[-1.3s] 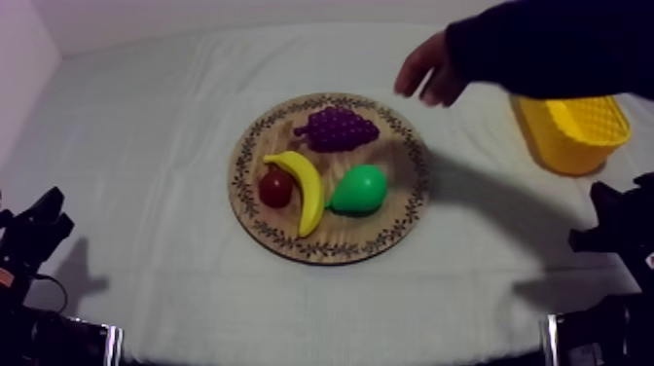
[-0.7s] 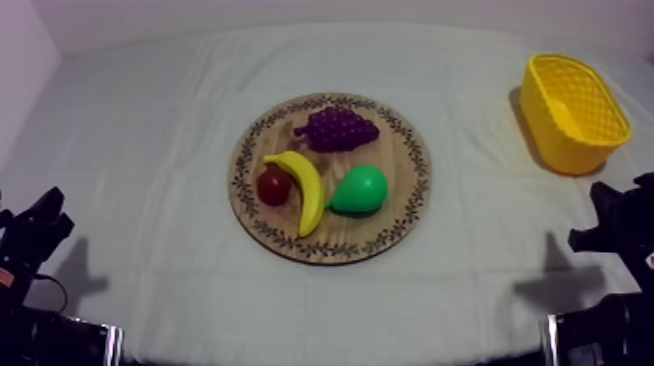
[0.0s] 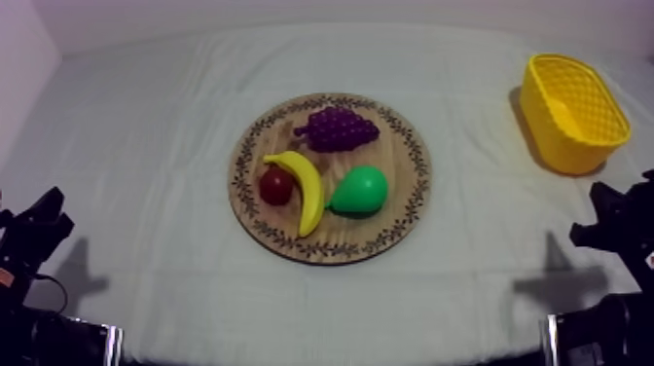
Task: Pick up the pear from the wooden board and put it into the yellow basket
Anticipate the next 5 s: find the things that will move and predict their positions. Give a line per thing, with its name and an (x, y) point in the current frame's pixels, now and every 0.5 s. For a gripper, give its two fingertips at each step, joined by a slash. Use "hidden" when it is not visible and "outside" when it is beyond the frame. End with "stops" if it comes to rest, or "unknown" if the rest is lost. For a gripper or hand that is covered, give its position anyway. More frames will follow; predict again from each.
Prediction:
green toy pear: (360, 190) (360, 190) (360, 190) (360, 190) (360, 190) (360, 190) (359, 190) (368, 177) (417, 109) (466, 41) (514, 66)
robot's right gripper: (598, 187)/(598, 187) (595, 181)/(596, 181) (603, 87)/(604, 87) (503, 48)/(503, 48) (429, 102)/(432, 89) (398, 149)/(404, 92) (373, 187)/(377, 134) (363, 205)/(366, 156) (374, 163)/(379, 128) (454, 63)/(474, 41) (554, 50)/(581, 42)

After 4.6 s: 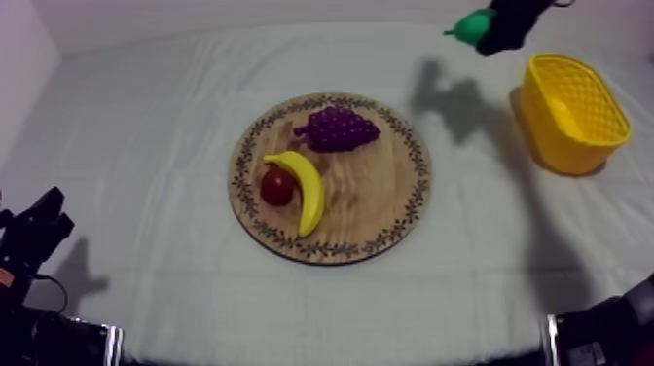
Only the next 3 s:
green toy pear: (476, 28) (524, 75) (571, 123) (561, 133) (560, 132) (565, 133) (566, 133)
robot's right gripper: (478, 52)/(500, 33) (562, 58)/(589, 51) (555, 76)/(594, 67) (575, 71)/(601, 67) (593, 113)/(595, 113) (583, 194)/(583, 194) (593, 191)/(593, 191)

